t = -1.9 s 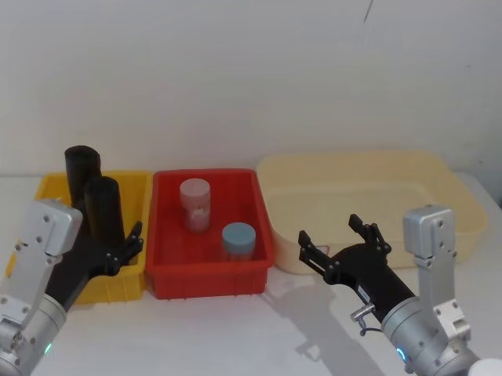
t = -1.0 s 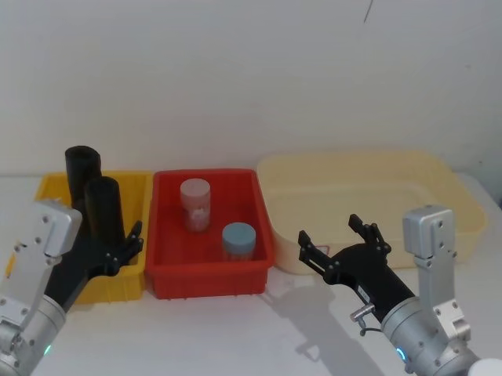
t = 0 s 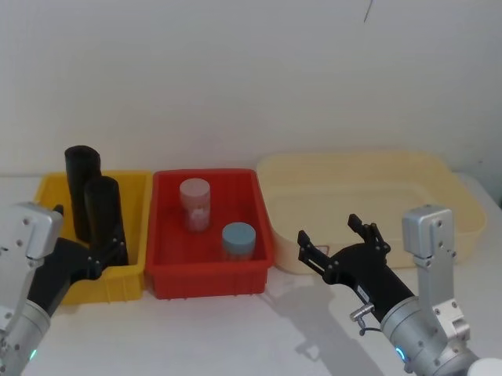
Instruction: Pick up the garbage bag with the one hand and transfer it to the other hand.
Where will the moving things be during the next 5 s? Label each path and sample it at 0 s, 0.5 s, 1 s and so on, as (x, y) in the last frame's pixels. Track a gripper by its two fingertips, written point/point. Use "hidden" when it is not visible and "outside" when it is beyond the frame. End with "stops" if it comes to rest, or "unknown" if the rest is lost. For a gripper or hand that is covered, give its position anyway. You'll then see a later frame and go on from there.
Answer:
black garbage bag roll: (104, 226) (104, 226) (104, 226) (104, 226) (102, 215) (111, 170) (173, 156) (229, 146) (260, 154) (276, 158) (280, 160)
robot's left gripper: (64, 206)/(121, 227) (69, 199)/(123, 218) (79, 192)/(130, 210) (96, 189)/(127, 200) (100, 178)/(122, 186) (115, 129)/(135, 140) (171, 100)/(190, 114) (244, 106)/(260, 121) (275, 114)/(290, 129) (284, 118)/(299, 132) (287, 118)/(302, 133)
robot's right gripper: (298, 231)/(347, 214) (298, 231)/(347, 214) (298, 231)/(347, 214) (298, 231)/(347, 214) (298, 231)/(347, 214) (298, 231)/(347, 214) (298, 231)/(347, 214) (298, 231)/(347, 214) (298, 231)/(347, 214) (298, 231)/(347, 214) (287, 219)/(338, 200)

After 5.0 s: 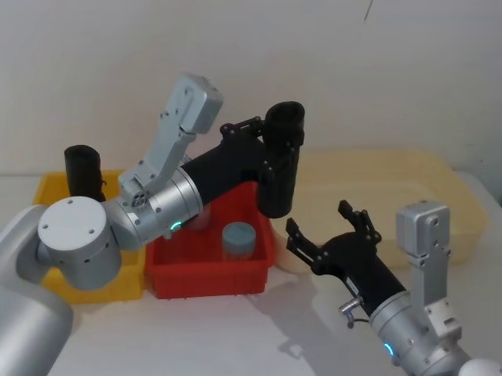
black garbage bag roll: (280, 160) (281, 161) (281, 161) (279, 160) (277, 160) (277, 160) (280, 158) (285, 155) (299, 147) (342, 133) (389, 182)
robot's left gripper: (287, 118)/(302, 133) (288, 119)/(303, 133) (288, 119)/(303, 133) (288, 119)/(303, 133) (288, 119)/(303, 133) (288, 119)/(303, 133) (285, 116)/(307, 136) (276, 109)/(316, 144) stops
robot's right gripper: (287, 219)/(338, 200) (264, 213)/(315, 193) (252, 208)/(303, 189) (249, 199)/(299, 180) (245, 188)/(295, 171) (245, 176)/(284, 163) (254, 170)/(281, 162) (258, 170)/(285, 162) (272, 162)/(298, 156) (319, 148)/(344, 144) (382, 141)/(411, 139)

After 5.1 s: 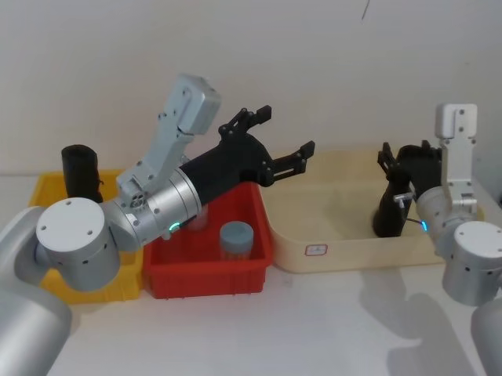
toothpick jar with blue lid: (238, 247) (238, 247) (238, 247) (238, 247) (238, 247) (238, 247) (238, 247) (238, 247) (237, 241) (236, 235) (235, 228)
robot's left gripper: (275, 108)/(316, 145) (269, 106)/(311, 142) (227, 97)/(275, 132) (153, 93)/(210, 125) (65, 107)/(135, 135) (29, 114)/(104, 140) (18, 116)/(95, 142) (14, 116)/(92, 142) stops
robot's right gripper: (387, 142)/(421, 139) (381, 144)/(430, 134) (336, 145)/(384, 128) (274, 177)/(321, 153) (233, 220)/(277, 191) (229, 241)/(270, 215) (228, 243)/(269, 219) (220, 243)/(261, 219) (216, 243)/(257, 219) (217, 239)/(246, 222) (219, 222)/(247, 208)

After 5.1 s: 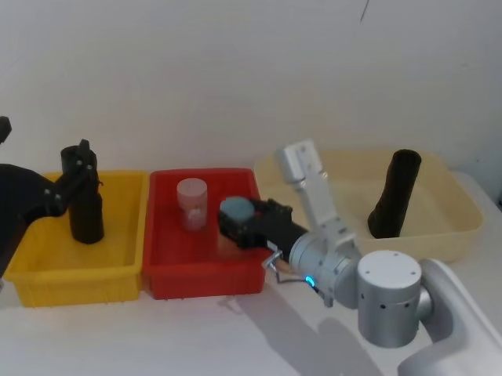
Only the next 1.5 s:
toothpick jar with blue lid: (235, 226) (264, 175) (303, 179) (322, 219)
robot's right gripper: (220, 214)/(248, 200) (251, 149)/(282, 140) (293, 137)/(325, 130) (305, 164)/(350, 150)

